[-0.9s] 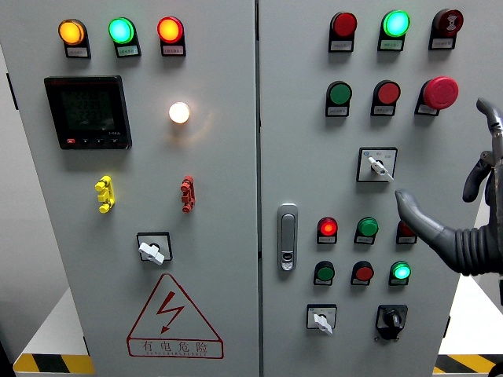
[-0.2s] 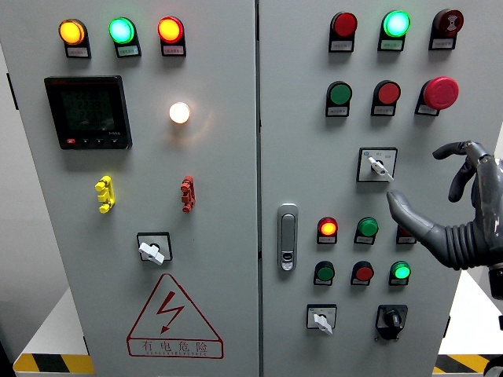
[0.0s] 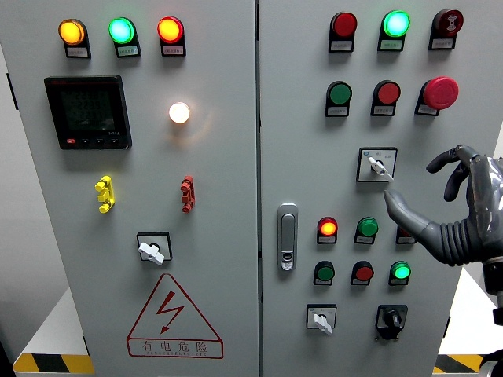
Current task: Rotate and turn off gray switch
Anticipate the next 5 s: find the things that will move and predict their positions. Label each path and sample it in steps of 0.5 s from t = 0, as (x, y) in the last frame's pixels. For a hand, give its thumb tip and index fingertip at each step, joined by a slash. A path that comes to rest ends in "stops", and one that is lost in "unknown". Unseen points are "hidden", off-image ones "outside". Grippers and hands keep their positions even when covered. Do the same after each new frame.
right robot hand: (387, 192)/(428, 169) (379, 188)/(418, 174) (369, 181)/(406, 170) (360, 179)/(398, 169) (358, 178)/(396, 170) (357, 180)/(395, 174) (356, 181)/(394, 175) (354, 181)/(393, 177) (352, 180)/(391, 176) (350, 179)/(390, 177) (347, 175)/(387, 176)

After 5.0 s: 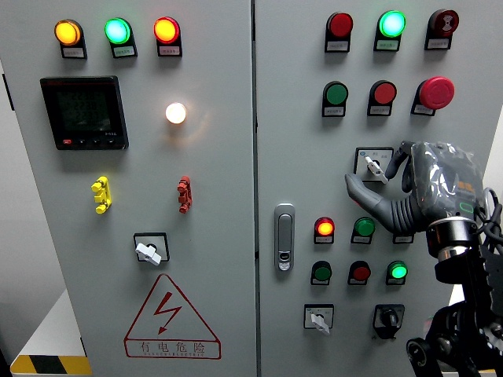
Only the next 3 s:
right robot hand: (347, 175)/(387, 176) (349, 170)/(386, 174) (360, 163)/(386, 175) (365, 159)/(385, 177) (369, 160)/(385, 179) (376, 156)/(386, 170) (391, 165)/(397, 170)

